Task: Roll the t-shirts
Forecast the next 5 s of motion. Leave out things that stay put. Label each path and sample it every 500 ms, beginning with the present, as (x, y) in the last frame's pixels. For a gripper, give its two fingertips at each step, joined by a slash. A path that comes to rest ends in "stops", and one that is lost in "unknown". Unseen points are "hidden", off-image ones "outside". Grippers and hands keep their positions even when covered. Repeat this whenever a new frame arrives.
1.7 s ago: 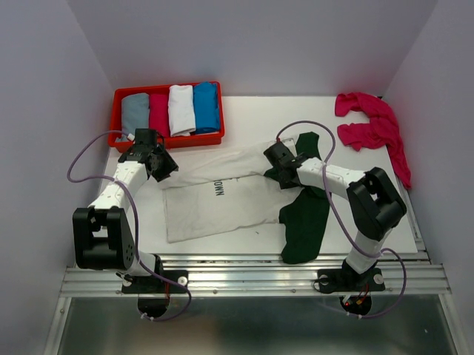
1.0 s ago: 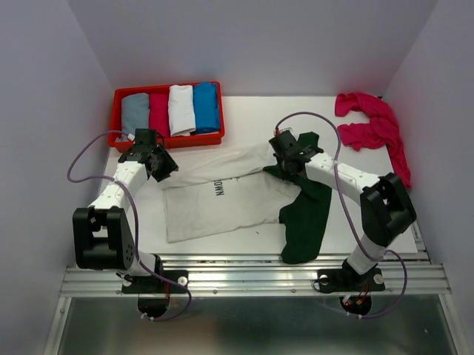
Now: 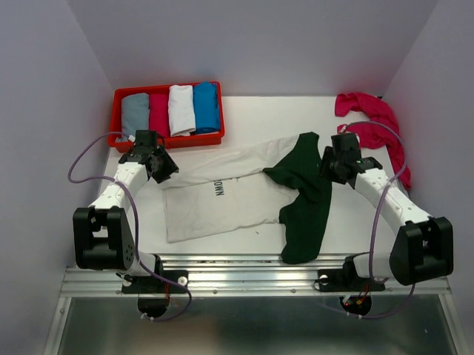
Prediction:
robot's right gripper: (317, 174)/(328, 177) (312, 194)/(319, 197) (325, 185)/(325, 185) (326, 187)/(336, 192) (286, 188)/(295, 187) (279, 193)/(287, 192) (284, 187)/(291, 185) (289, 184)/(289, 184) (283, 184)/(283, 184) (285, 195)/(290, 193) (315, 181)/(322, 183)

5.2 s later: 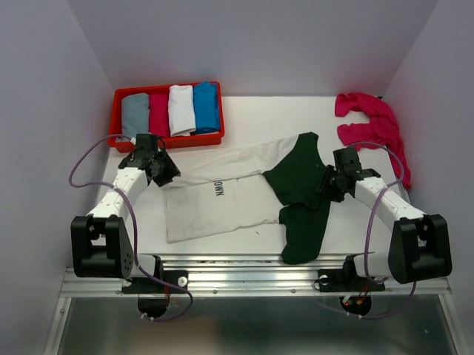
white and green t-shirt: (251, 191) (251, 191) (251, 191) (252, 191) (253, 192) (253, 192) (253, 191) (256, 186) (258, 178) stops
robot's left gripper: (172, 179)/(179, 174) (172, 179)/(180, 174) (172, 179)/(180, 174) (172, 179)/(180, 174) (178, 179)/(185, 174) (184, 171)/(191, 166) (182, 176)/(189, 171) (182, 171)/(189, 166) (182, 166)/(188, 161) (171, 183)/(180, 177) (180, 213)/(189, 206)
robot's right gripper: (316, 194)/(324, 197) (312, 199)/(317, 202) (321, 197)/(321, 197) (330, 201)/(330, 201) (326, 172)/(331, 175) (304, 156)/(308, 158) (307, 154)/(311, 156) (307, 143)/(310, 145) (308, 138)/(315, 141) (316, 150)/(332, 158) (311, 182)/(326, 191)

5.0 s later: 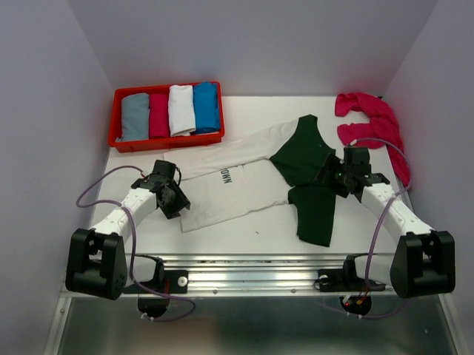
robot's left gripper: (179, 214)/(188, 207) (183, 205)/(190, 199) (179, 199)/(187, 193) (171, 198)/(179, 192) (170, 216)/(177, 209) (178, 214)/(178, 214) (177, 200)/(177, 200) (179, 201)/(179, 201) (179, 201)/(179, 201) (176, 200)/(176, 200) (173, 200)/(173, 200)
robot's right gripper: (311, 180)/(327, 189) (313, 182)/(328, 192) (322, 186)/(339, 195) (318, 179)/(335, 189) (314, 189)/(331, 199) (314, 192)/(331, 204) (317, 219)/(332, 232) (322, 235)/(333, 246) (331, 232)/(331, 232) (347, 211)/(347, 211) (356, 205)/(356, 205)

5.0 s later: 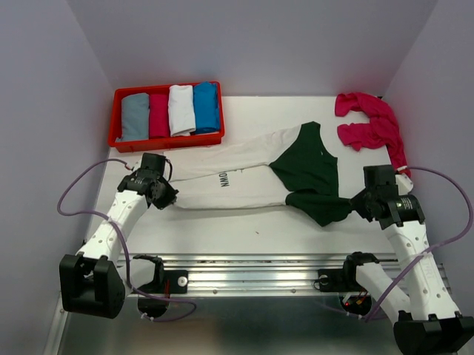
robot's left gripper: (173, 200)/(173, 200) (174, 202)/(174, 202) (174, 204)/(174, 204) (174, 218)/(181, 212) (174, 223)/(176, 221) (180, 220)/(189, 216) (181, 224)/(191, 219) (186, 225)/(193, 221) (191, 222)/(191, 222) (190, 216)/(190, 216) (191, 205)/(191, 205)
robot's right gripper: (356, 205)/(356, 205) (350, 206)/(350, 206) (346, 190)/(346, 190) (346, 193)/(346, 193) (345, 193)/(345, 193) (344, 193)/(344, 193) (344, 193)/(344, 193) (343, 193)/(343, 193) (343, 193)/(343, 193) (347, 186)/(347, 186) (347, 154)/(347, 154)

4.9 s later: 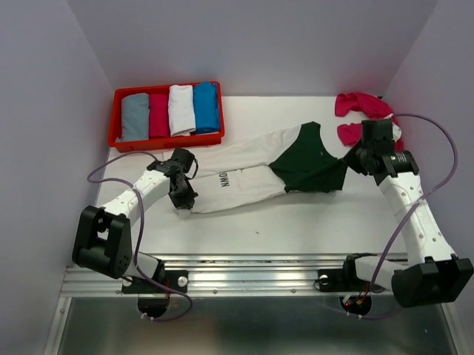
robot's left gripper: (191, 207)/(191, 207) (191, 191)/(191, 191) (189, 184)/(189, 184) (184, 182)/(191, 179) (182, 175)/(186, 173) (191, 191)/(193, 190) (182, 178)/(184, 177) (180, 173)/(182, 172) (181, 175)/(183, 174) (181, 178)/(183, 177) (182, 181)/(184, 180)
robot's right gripper: (348, 161)/(348, 161) (337, 141)/(337, 141) (327, 137)/(327, 137) (316, 130)/(322, 134) (318, 136)/(330, 143) (316, 154)/(328, 161) (308, 163)/(320, 170) (308, 172)/(312, 175) (302, 155)/(302, 155) (284, 141)/(284, 141) (273, 140)/(274, 141)

